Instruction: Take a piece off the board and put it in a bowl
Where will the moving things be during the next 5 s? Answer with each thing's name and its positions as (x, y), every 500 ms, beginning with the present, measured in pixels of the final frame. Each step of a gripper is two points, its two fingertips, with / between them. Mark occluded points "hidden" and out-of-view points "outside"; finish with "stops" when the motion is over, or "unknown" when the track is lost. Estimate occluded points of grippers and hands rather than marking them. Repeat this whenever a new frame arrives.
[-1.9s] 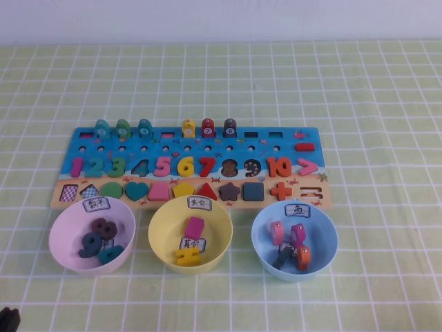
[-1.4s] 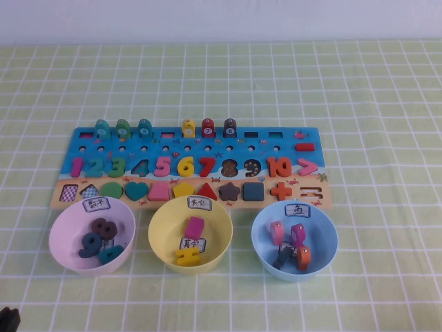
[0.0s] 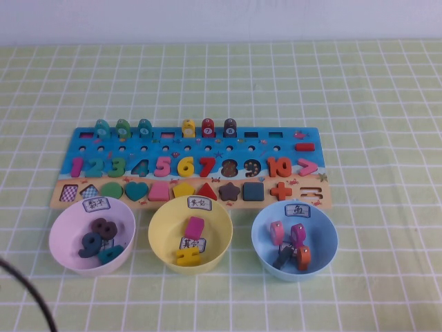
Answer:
robot's left gripper: outside (53, 170)/(53, 170) (119, 163)/(119, 163) (145, 177)/(156, 183) (123, 172)/(138, 182) (113, 168)/(123, 182) (134, 171)/(140, 185) (133, 176)/(139, 190) (133, 177)/(139, 191) (132, 179)/(138, 192) (126, 178)/(133, 192)

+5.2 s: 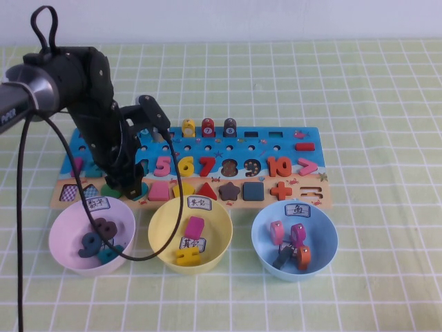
teal heart piece: (136, 191) hidden hidden hidden hidden hidden (164, 221) hidden (209, 243) stops
robot's left gripper: (128, 180)/(134, 193) (130, 177)/(137, 191) (129, 186)/(138, 199) (129, 186)/(136, 199) (128, 181)/(136, 193) (136, 161)/(144, 176) (158, 210)/(165, 230) (187, 223)/(196, 240) (195, 169)/(213, 196) (154, 137)/(155, 138) (116, 201)/(117, 201)

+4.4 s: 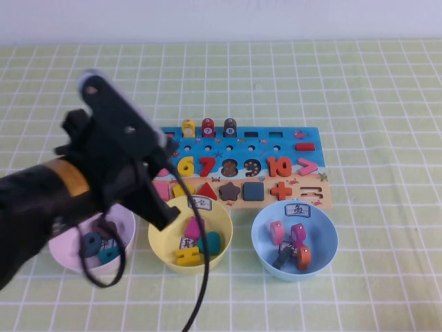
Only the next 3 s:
robot's left gripper: (168, 147)/(169, 148) (120, 190)/(120, 190) (113, 229)/(113, 229) (76, 202)/(77, 202) outside outside outside

